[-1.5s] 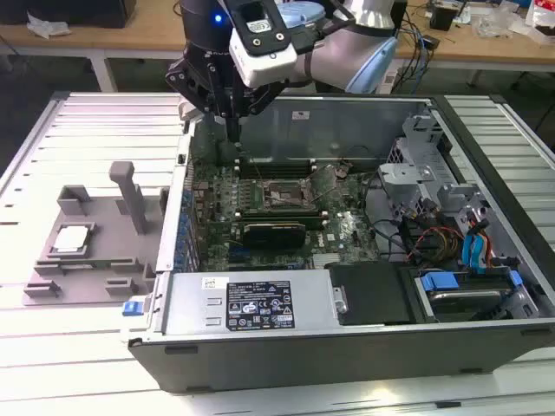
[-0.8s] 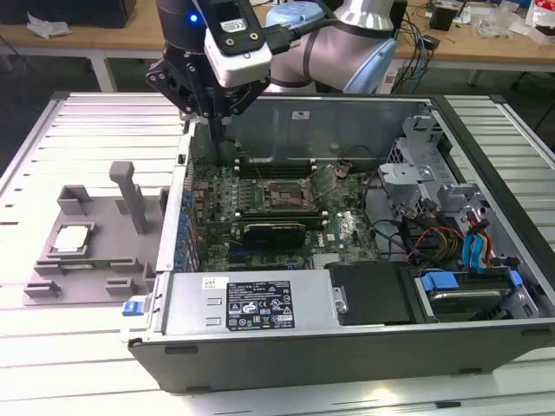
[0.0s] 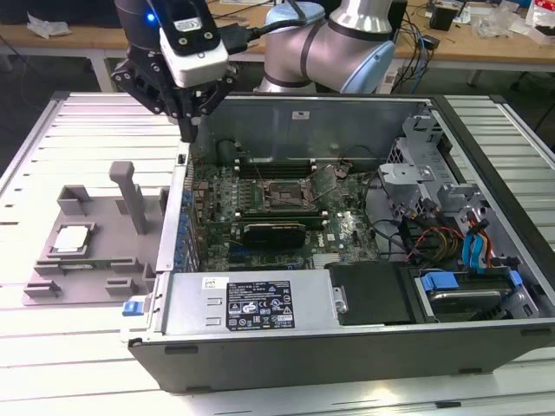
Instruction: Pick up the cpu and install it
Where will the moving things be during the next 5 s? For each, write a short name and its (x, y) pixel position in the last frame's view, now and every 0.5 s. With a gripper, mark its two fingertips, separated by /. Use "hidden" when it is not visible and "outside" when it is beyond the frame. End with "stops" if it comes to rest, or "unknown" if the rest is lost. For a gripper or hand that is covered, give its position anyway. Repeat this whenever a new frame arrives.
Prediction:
gripper: (196, 142)/(195, 142) (179, 143)/(179, 143) (167, 143)/(167, 143) (153, 144)/(153, 144) (140, 144)/(139, 144) (127, 145)/(127, 145) (114, 145)/(114, 145) (103, 146)/(103, 146) (90, 146)/(89, 146) (77, 147)/(76, 147) (60, 150)/(59, 150)

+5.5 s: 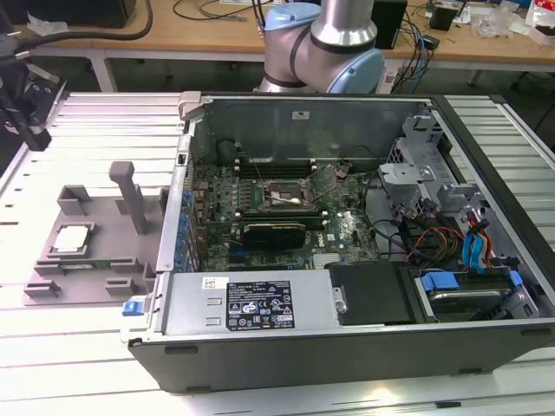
gripper: (47, 151)/(47, 151) (40, 152)/(40, 152) (33, 153)/(32, 153) (27, 154)/(27, 154) (16, 155)/(16, 155) (13, 155)/(13, 155) (13, 155)/(13, 155) (13, 155)/(13, 155) (21, 156)/(5, 155) (30, 155)/outside (33, 158)/outside

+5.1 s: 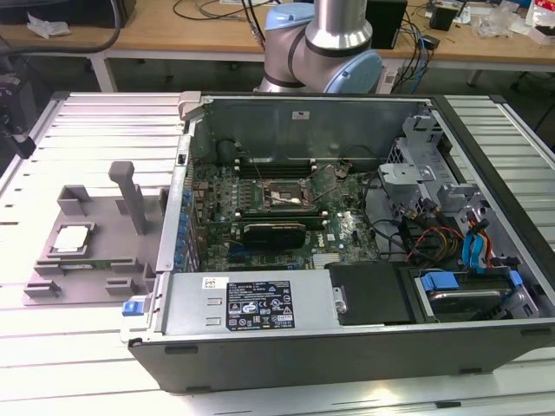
gripper: (33, 159)/outside (36, 164)/(1, 163) (39, 169)/(4, 168) (42, 172)/(7, 172) (44, 176)/(9, 175) (46, 179)/(12, 179) (48, 182)/(14, 182) (49, 184)/(16, 184) (51, 186)/(17, 186) (52, 189)/(19, 188) (55, 193)/(22, 192)

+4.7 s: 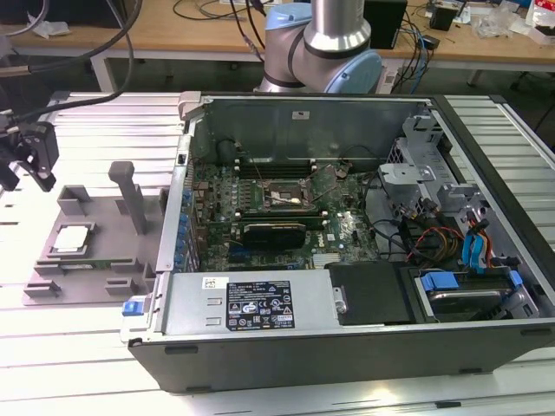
gripper: (54, 191)/(21, 190) (56, 194)/(23, 193) (58, 197)/(25, 196) (59, 200)/(27, 199) (63, 205)/(31, 204) (65, 209)/(34, 208) (68, 213)/(37, 212) (70, 215)/(39, 215) (71, 218)/(41, 217) (72, 219)/(43, 219) (75, 221)/(45, 220)

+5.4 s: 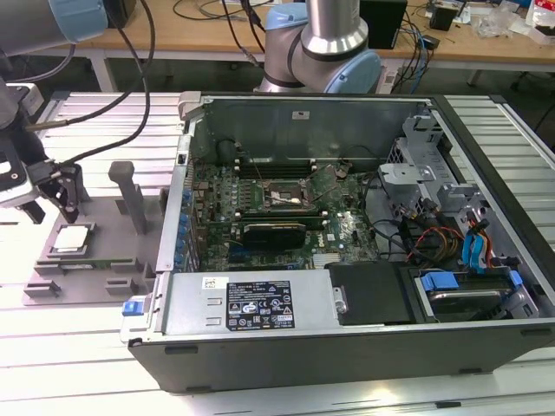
gripper: (77, 222)/(47, 223) (81, 225)/(51, 227) (83, 228)/(54, 229) (85, 230)/(55, 232) (87, 232)/(58, 234) (89, 234)/(60, 235) (91, 233)/(57, 235) (92, 239)/(59, 241) stops

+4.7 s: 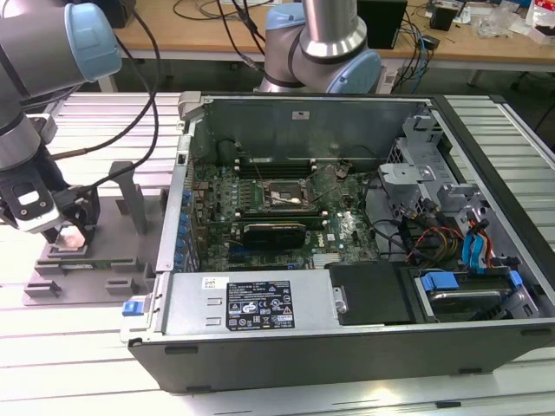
silver square CPU: (71, 237) (71, 237) (71, 237) (71, 237) (70, 235) (67, 231) (64, 226) (61, 222) (59, 219) (57, 217) (56, 215)
gripper: (93, 238)/(60, 241) (94, 240)/(61, 242) (92, 240)/(64, 242) (92, 240)/(64, 242) (92, 239)/(63, 242) (88, 234)/(59, 236) (86, 230)/(56, 232) (83, 226)/(53, 228) (81, 223)/(51, 225) (79, 219)/(48, 221) (78, 218)/(47, 220)

